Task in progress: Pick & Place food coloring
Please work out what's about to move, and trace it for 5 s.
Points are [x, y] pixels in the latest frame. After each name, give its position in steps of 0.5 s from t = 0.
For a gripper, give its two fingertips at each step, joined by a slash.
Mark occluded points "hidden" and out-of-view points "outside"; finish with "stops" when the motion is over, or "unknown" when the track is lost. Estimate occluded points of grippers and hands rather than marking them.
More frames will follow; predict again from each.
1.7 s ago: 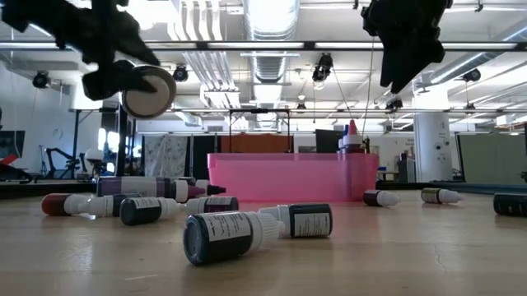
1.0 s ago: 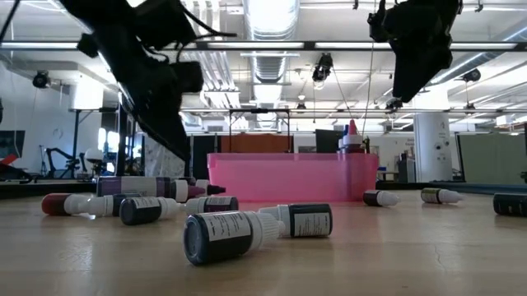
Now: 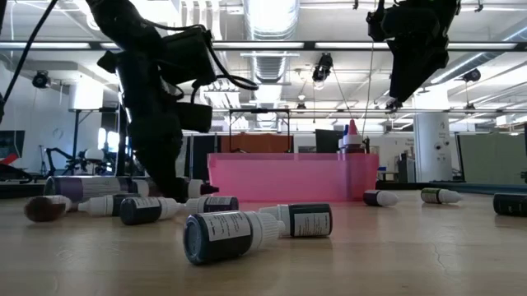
large black-tipped food coloring bottle: [171, 188] [169, 188] [169, 176] [146, 183] [152, 187] [152, 187] [150, 179] [149, 171] [161, 143] [159, 143] [140, 164]
large purple food coloring bottle: [101, 191] [94, 191] [90, 191] stops
robot's left gripper: [176, 200]/[176, 203] [171, 202]/[175, 200] [181, 186]/[185, 184] [154, 193]/[157, 192] [158, 183]/[164, 182] [169, 192]/[177, 191] [174, 202]/[182, 202] [180, 188]/[183, 188] [195, 118]/[200, 117] [167, 126]/[174, 124] [146, 141]/[153, 139]
robot's right gripper: [394, 98]/[400, 102] [394, 99]/[400, 102] [395, 100]/[401, 103] [400, 107]/[406, 110] [399, 107]/[405, 110] [396, 106]/[402, 109] [395, 107]/[403, 109] [394, 106]/[402, 109] [390, 105]/[398, 108] [390, 105]/[398, 108] [385, 104]/[392, 106]

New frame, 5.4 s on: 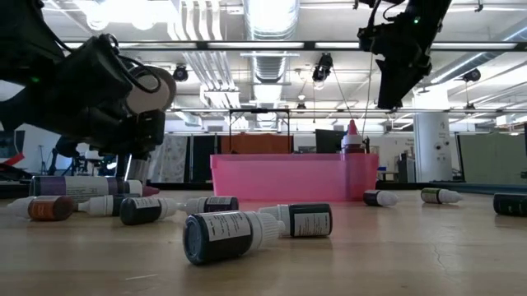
large black-tipped food coloring bottle: [137, 167] [146, 166] [151, 166] [141, 167] [115, 183] hidden hidden hidden hidden [79, 159] [17, 130]
robot's left gripper: [146, 148]/[153, 147] [157, 149]/[169, 148] [159, 150]/[173, 148] [141, 152]/[155, 149] [145, 157]/[158, 155] [111, 151]/[121, 148] [60, 175]/[79, 165] [60, 208]/[82, 200] [67, 203]/[87, 195] [60, 181]/[69, 178] outside
robot's right gripper: [381, 109]/[387, 109] [374, 109]/[380, 109] [372, 108]/[378, 108] [368, 106]/[374, 107] [368, 106]/[374, 107] [374, 114]/[379, 114] [374, 122]/[379, 122] stops

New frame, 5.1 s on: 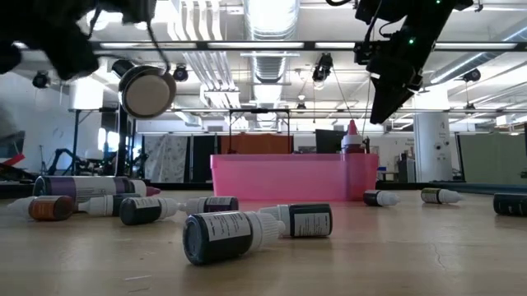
large black-tipped food coloring bottle: [2, 123] hidden hidden hidden hidden hidden hidden hidden hidden hidden [166, 109]
robot's left gripper: outside outside outside outside outside outside outside outside outside outside [159, 92]/[167, 90]
robot's right gripper: [373, 124]/[378, 123] [372, 123]/[377, 122] [371, 123]/[377, 120] [371, 123]/[377, 121] [369, 123]/[375, 121] [363, 120]/[370, 119] [364, 120]/[371, 119] [364, 120]/[371, 119] [364, 120]/[371, 119] [364, 120]/[371, 119] [370, 103]/[379, 104]

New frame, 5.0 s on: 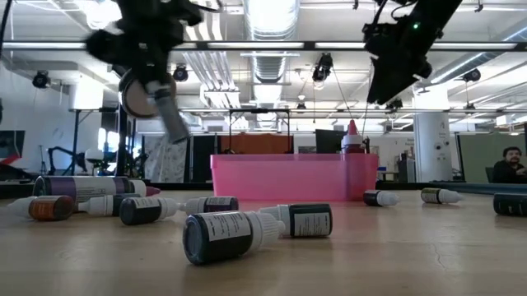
large black-tipped food coloring bottle: [166, 109] [245, 127] [246, 169] stops
large purple food coloring bottle: [92, 191] [92, 191] [92, 191] [92, 191] [92, 191] [92, 191] [92, 191] [92, 191] [90, 191] [81, 187] [120, 180]
robot's left gripper: [159, 92]/[167, 90] [236, 112]/[240, 111] [239, 150]/[242, 152] [237, 149]/[240, 151] [235, 142]/[240, 146] [223, 74]/[230, 72] [143, 127]/[152, 125] [134, 181]/[146, 180] [130, 198]/[143, 198] [130, 203]/[140, 203] [142, 199]/[150, 200]
robot's right gripper: [370, 103]/[379, 104] [392, 107]/[403, 109] [393, 109]/[404, 110] stops

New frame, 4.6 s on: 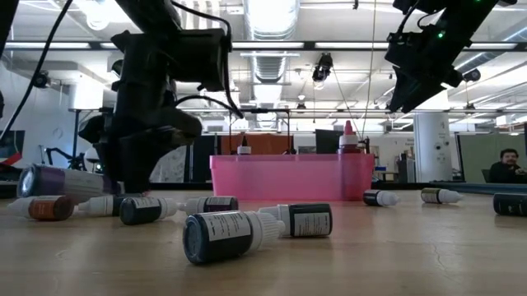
large purple food coloring bottle: [79, 186] [131, 178] [178, 137] [176, 141] [171, 152] [168, 161] [166, 166] [166, 166] [173, 166] stops
robot's left gripper: [124, 206]/[133, 207] [159, 189]/[166, 189] [207, 106]/[213, 106] [181, 113]/[188, 112] [165, 141]/[176, 140] [170, 138]/[185, 136] [155, 99]/[171, 99] [147, 101]/[161, 99] [159, 136]/[173, 136] [162, 133]/[176, 133] [174, 121]/[188, 121]
robot's right gripper: [392, 112]/[402, 113] [393, 113]/[403, 113] [400, 123]/[410, 122] [396, 120]/[406, 119] [395, 120]/[405, 119] [395, 120]/[405, 119] [395, 120]/[405, 119] [394, 119]/[405, 118] [394, 120]/[406, 119] [395, 121]/[407, 121] [399, 127]/[410, 126]

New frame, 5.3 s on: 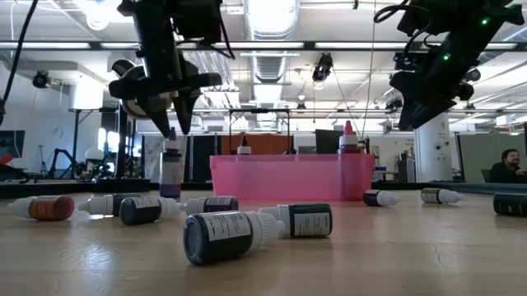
large black-tipped food coloring bottle: [244, 169] [244, 169] [244, 169] [244, 169] [244, 169] [244, 169] [256, 169] [264, 169] stops
large purple food coloring bottle: [171, 166] [171, 166] [171, 166] [176, 168] [200, 181] [210, 187] [211, 187] [207, 187] [199, 187] [192, 187] [175, 187]
pink plastic bin: [291, 177] [291, 177] [291, 177] [291, 177] [291, 177] [292, 177] [307, 177] [317, 177] stops
large red-tipped food coloring bottle: [349, 163] [349, 163] [349, 163] [349, 163] [349, 163] [350, 163] [363, 163] [372, 164] stops
robot's left gripper: [172, 137]/[187, 136] [170, 147]/[184, 146] [166, 144]/[177, 144] [176, 142]/[182, 142] [192, 127]/[193, 127] [195, 149]/[199, 148] [208, 174]/[221, 170] [208, 168]/[221, 166] [212, 169]/[222, 169] [207, 194]/[216, 195] [196, 192]/[202, 193]

